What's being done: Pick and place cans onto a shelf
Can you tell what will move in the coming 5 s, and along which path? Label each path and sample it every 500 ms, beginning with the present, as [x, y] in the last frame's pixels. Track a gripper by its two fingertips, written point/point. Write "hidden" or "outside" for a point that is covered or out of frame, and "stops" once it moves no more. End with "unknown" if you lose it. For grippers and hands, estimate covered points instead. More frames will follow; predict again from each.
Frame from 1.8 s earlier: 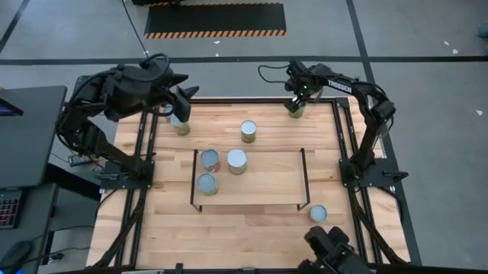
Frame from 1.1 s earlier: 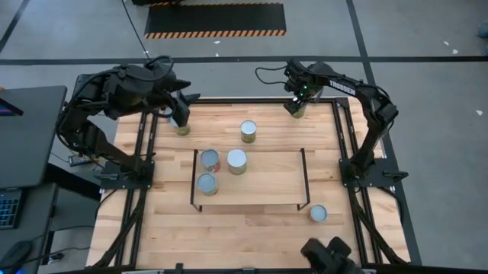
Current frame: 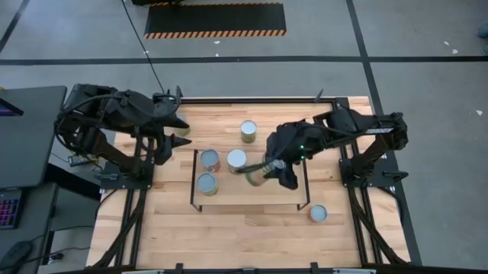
green-labelled can: [262, 173] [258, 202] [263, 193] [260, 189] [258, 186] [258, 186] [249, 186] [240, 186] [236, 185] stops
robot's left gripper: [189, 127]/[192, 141] [189, 129]/[193, 141] [193, 137]/[197, 150] [202, 146]/[205, 160] [202, 148]/[203, 163] [202, 147]/[204, 162] [202, 148]/[204, 163] [202, 149]/[203, 164] [195, 138]/[196, 154] [173, 110]/[181, 120] [169, 123]/[184, 129]
robot's right gripper: [265, 177]/[264, 159] [265, 210]/[257, 190] [270, 202]/[263, 182] [265, 198]/[258, 179] [257, 198]/[250, 175] [275, 192]/[272, 172] [261, 191]/[260, 182] [246, 188]/[247, 180] [249, 182]/[250, 174] [244, 167]/[246, 157] [238, 141]/[244, 126]

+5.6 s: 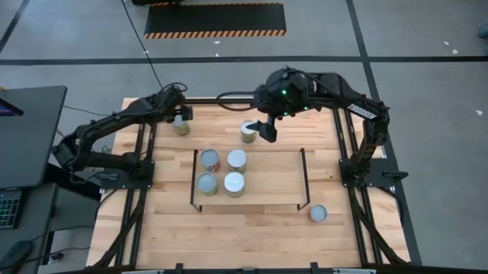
green-labelled can: [180, 125] [180, 124] [179, 123] [180, 123] [183, 121] [186, 118] [189, 118] [191, 117] [192, 117] [191, 115] [195, 108]
robot's left gripper: [169, 114]/[185, 113] [172, 117]/[188, 116] [169, 117]/[185, 116] [168, 115]/[184, 113] [171, 115]/[187, 114] [175, 112]/[191, 111] [178, 110]/[193, 110] [181, 111]/[196, 111] [183, 109]/[198, 110] [183, 110]/[197, 113] [186, 104]/[199, 109]
robot's right gripper: [247, 128]/[250, 107] [246, 116]/[251, 97] [246, 112]/[252, 93] [246, 110]/[253, 92] [246, 110]/[253, 92] [246, 111]/[253, 92] [246, 110]/[253, 93] [246, 110]/[253, 93] [246, 110]/[253, 93] [246, 110]/[253, 93] [253, 105]/[260, 87]

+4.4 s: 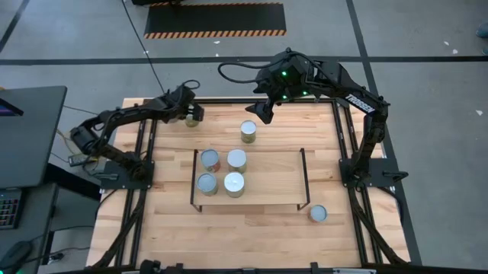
green-labelled can: [191, 116] [194, 110] [222, 109] [255, 132] [275, 158] [270, 161] stops
robot's left gripper: [182, 110]/[197, 112] [185, 108]/[198, 112] [212, 100]/[224, 107] [248, 120]/[257, 133] [272, 145]/[277, 162] [268, 147]/[273, 165] [267, 146]/[272, 166] [235, 136]/[240, 156] [233, 136]/[238, 155] stops
robot's right gripper: [246, 110]/[253, 93] [250, 106]/[257, 89] [272, 110]/[275, 90] [284, 116]/[287, 96] [291, 113]/[297, 94] [286, 113]/[293, 95] [284, 112]/[291, 94] [284, 113]/[291, 95] [283, 112]/[290, 94] [283, 112]/[290, 94] [278, 135]/[281, 116]

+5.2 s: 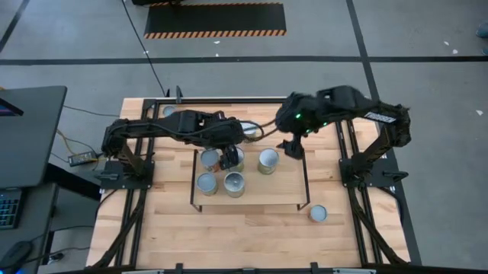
green-labelled can: [249, 132] [249, 132] [249, 132] [249, 132] [249, 132] [249, 132] [249, 132] [249, 132] [248, 132] [250, 116] [255, 131]
robot's left gripper: [231, 133]/[237, 152] [213, 108]/[223, 126] [204, 97]/[216, 114] [205, 96]/[217, 113] [204, 91]/[215, 108] [201, 93]/[211, 107] [188, 77]/[200, 88] [183, 60]/[195, 72] stops
robot's right gripper: [277, 147]/[279, 128] [269, 158]/[271, 139] [263, 156]/[265, 138] [260, 156]/[263, 138] [254, 129]/[257, 111] [266, 106]/[268, 90] [252, 128]/[252, 112] [244, 135]/[244, 120] [245, 136]/[245, 122] [247, 121]/[249, 107] [258, 130]/[257, 114]

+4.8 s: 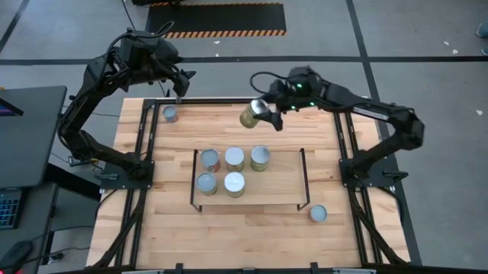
green-labelled can: [254, 113] [258, 158] [260, 186] [261, 194] [262, 191] [262, 188] [260, 185] stops
robot's left gripper: [184, 60]/[195, 72] [188, 68]/[199, 79] [199, 102]/[201, 118] [200, 115]/[199, 133] [204, 112]/[204, 130] [205, 112]/[204, 129] [206, 110]/[206, 128] [206, 110]/[205, 128] [206, 110]/[205, 128] [206, 110]/[205, 128] [211, 102]/[210, 120]
robot's right gripper: [253, 116]/[255, 102] [264, 166]/[258, 148] [261, 202]/[255, 181] [268, 209]/[255, 191] [265, 199]/[252, 183] [265, 198]/[252, 182] [265, 195]/[251, 178] [268, 193]/[257, 172] [300, 211]/[306, 190] [324, 236]/[335, 215] [321, 226]/[331, 208]

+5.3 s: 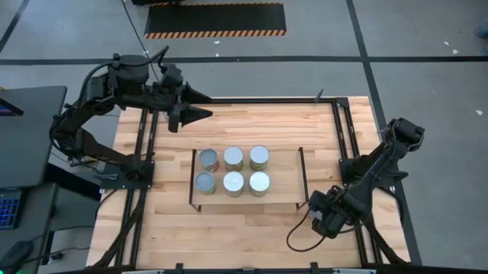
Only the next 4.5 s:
small orange can: [317, 214] [317, 214] [322, 215] [313, 207] [299, 187] [285, 160] [284, 154] [283, 154] [282, 158] [282, 159]
robot's right gripper: [315, 223]/[324, 205] [312, 224]/[320, 206] [320, 225]/[323, 210] [334, 234]/[324, 216] [294, 184]/[293, 167] [277, 159]/[290, 151] [276, 151]/[291, 157] [277, 147]/[290, 158] [275, 152]/[290, 163] [275, 150]/[291, 162]

